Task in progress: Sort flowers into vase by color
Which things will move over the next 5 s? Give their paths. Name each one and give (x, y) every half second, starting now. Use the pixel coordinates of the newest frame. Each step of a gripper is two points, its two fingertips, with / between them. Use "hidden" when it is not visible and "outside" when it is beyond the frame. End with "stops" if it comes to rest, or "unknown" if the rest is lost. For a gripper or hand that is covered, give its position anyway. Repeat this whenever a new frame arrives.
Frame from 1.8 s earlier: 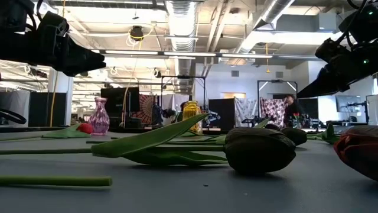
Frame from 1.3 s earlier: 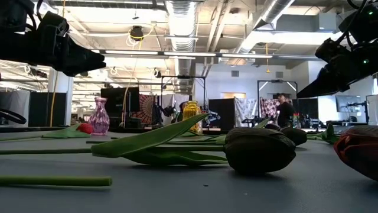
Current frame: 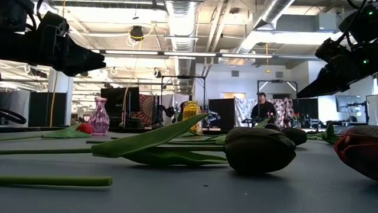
red tulip with green stem: (316, 136) (316, 136) (316, 136) (316, 136) (316, 136) (316, 136) (316, 136) (316, 136) (308, 129) (271, 93) (230, 47)
dark purple tulip with green stem: (208, 136) (208, 136) (208, 136) (208, 136) (208, 136) (208, 136) (208, 136) (208, 136) (207, 136) (204, 138) (201, 140)
robot's left gripper: (105, 66)/(103, 61) (104, 63)/(106, 53) (106, 44)/(105, 33) (125, 37)/(125, 31) (139, 53)/(140, 51) (142, 57)/(143, 57) (142, 59)/(142, 58) stops
robot's right gripper: (297, 98)/(297, 98) (293, 90)/(293, 90) (283, 39)/(283, 40) (257, 49)/(258, 50) (252, 66)/(248, 66) (306, 90)/(293, 89) (319, 103)/(301, 105) (337, 129)/(317, 131) (331, 140)/(317, 141) (308, 132)/(306, 132) (229, 59)/(228, 60)

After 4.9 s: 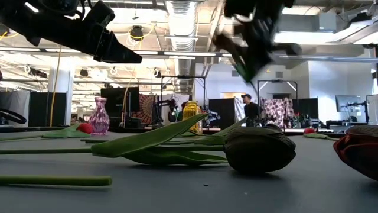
red tulip with green stem: (240, 64) (203, 28) (200, 38) (198, 52) (198, 62) (198, 72) (204, 82) stops
robot's left gripper: (141, 61)/(142, 60) (141, 61)/(142, 61) (141, 62)/(141, 61) (141, 62)/(141, 62) (141, 62)/(141, 62) (140, 64)/(141, 63) (140, 64)/(141, 63) (139, 67)/(139, 66) (139, 62)/(140, 61) (153, 60)/(148, 53) (183, 105)/(179, 105)
robot's right gripper: (245, 82)/(244, 82) (196, 30)/(196, 30) (197, 45)/(197, 45) (195, 55)/(195, 56) (192, 70)/(192, 73) (200, 69)/(201, 78) (222, 77)/(224, 83) (250, 76)/(253, 84) (242, 65)/(245, 75) (232, 62)/(232, 75) (240, 87)/(239, 98)

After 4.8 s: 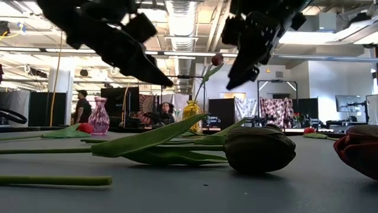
red tulip with green stem: (194, 140) (194, 140) (194, 140) (195, 140) (194, 129) (200, 93) (210, 41) (217, 0) (218, 1) (218, 2) (216, 4)
robot's left gripper: (174, 87)/(169, 84) (188, 126)/(186, 129) (182, 137)/(179, 140) (173, 143)/(171, 145) (173, 141)/(173, 141) (180, 92)/(180, 92) (202, 42)/(202, 42) (205, 12)/(205, 12) (205, 13)/(205, 13) stops
robot's right gripper: (228, 78)/(227, 90) (249, 92)/(247, 96) (248, 97)/(248, 99) (245, 97)/(245, 99) (244, 94)/(244, 97) (232, 23)/(230, 34) (246, 8)/(240, 21) (223, 6)/(221, 18) (204, 3)/(203, 16) (205, 3)/(204, 8) (204, 7)/(204, 8)

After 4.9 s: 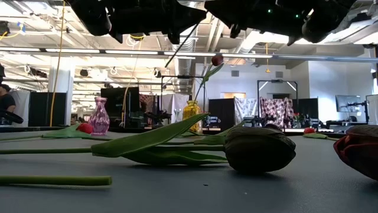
red tulip with green stem: (217, 2) (211, 15) (203, 34) (202, 40) (201, 45) (200, 53) (201, 58) (201, 64) (206, 69) (208, 70) (209, 70)
robot's left gripper: (205, 15)/(205, 14) (181, 30)/(181, 25) (165, 51)/(162, 46) (144, 46)/(143, 43) (144, 51)/(142, 47) (143, 53)/(141, 49) (142, 53)/(141, 49) (142, 53)/(141, 49) (143, 52)/(141, 48) (142, 51)/(140, 46) (142, 50)/(140, 45)
robot's right gripper: (204, 6)/(204, 7) (204, 23)/(204, 23) (198, 42)/(198, 43) (198, 47)/(199, 47) (194, 59)/(195, 59) (196, 57)/(196, 57) (196, 60)/(197, 61) (197, 66)/(201, 69) (212, 69)/(216, 74) (250, 68)/(252, 77) (340, 44)/(331, 60)

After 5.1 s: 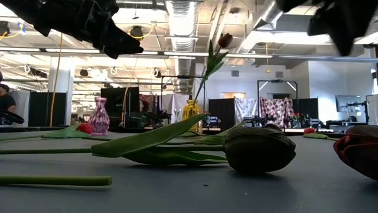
red tulip with green stem: (361, 151) (361, 151) (361, 152) (356, 135) (337, 65) hidden (194, 19) (193, 30) (193, 37) (193, 45) (193, 49)
robot's left gripper: (142, 50)/(140, 45) (142, 48)/(138, 42) (143, 44)/(140, 39) (144, 44)/(140, 39) (144, 45)/(141, 40) (155, 59)/(153, 56) (156, 63)/(155, 62) (155, 67)/(155, 66) stops
robot's right gripper: (366, 36)/(351, 55) outside outside outside (366, 61)/(366, 61) outside (192, 24)/(192, 24) (190, 41)/(190, 41) (190, 49)/(190, 49) (191, 57)/(194, 58) (189, 63)/(197, 66)

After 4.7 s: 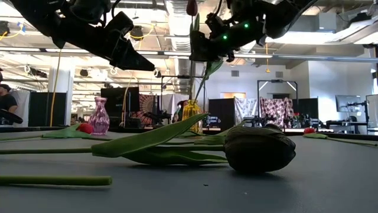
red tulip with green stem: (193, 48) (193, 50) (193, 60) (195, 63) stops
robot's left gripper: (154, 69)/(154, 67) (154, 69)/(154, 67) (154, 68)/(154, 66) (154, 68)/(154, 66) (154, 68)/(154, 66) (155, 67)/(153, 64) (164, 58)/(159, 53) (203, 89)/(201, 86) (204, 134)/(205, 135) (191, 145)/(191, 147) (190, 146)/(190, 146)
robot's right gripper: (190, 59)/(194, 61) (190, 64)/(200, 67) (198, 67)/(206, 70) (207, 73)/(214, 75) (229, 71)/(236, 74) (243, 73)/(249, 73) (246, 73)/(249, 74) (247, 66)/(248, 69) (254, 55)/(252, 58) (251, 64)/(250, 65) (251, 64)/(250, 65)

